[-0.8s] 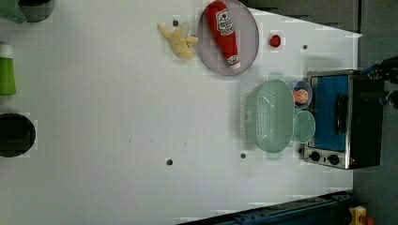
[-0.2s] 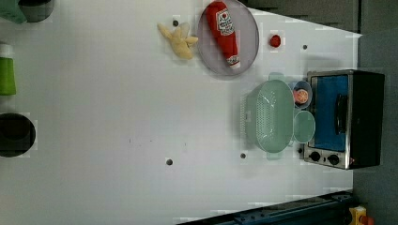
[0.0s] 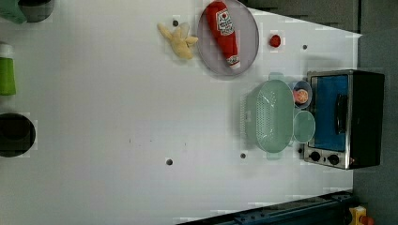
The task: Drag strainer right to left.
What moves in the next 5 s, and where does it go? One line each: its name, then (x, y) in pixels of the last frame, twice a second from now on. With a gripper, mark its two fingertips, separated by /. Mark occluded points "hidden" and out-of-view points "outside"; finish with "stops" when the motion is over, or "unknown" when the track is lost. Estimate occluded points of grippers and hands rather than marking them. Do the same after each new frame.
green oval strainer: (270, 116) (270, 116) (270, 116) (269, 116) (268, 115) (262, 112) (252, 114) (237, 116) (221, 117) (204, 116) (185, 116)
black robot gripper: outside (308, 124)/(316, 151) (276, 120)/(283, 146) (266, 116)/(270, 141) (257, 112)/(258, 136) (250, 109)/(250, 132) (240, 110)/(239, 134) (223, 112)/(223, 137) (205, 113)/(205, 139) (187, 111)/(186, 137) (167, 111)/(165, 138)

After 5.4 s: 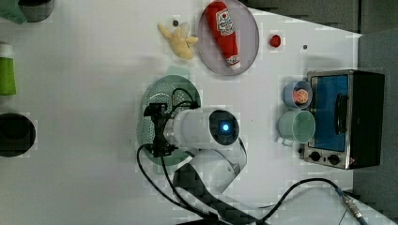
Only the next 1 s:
green oval strainer: (169, 120) (160, 123) (160, 123)
black robot gripper: (150, 114)/(149, 142) (141, 117)/(141, 146) (158, 132)/(165, 165)

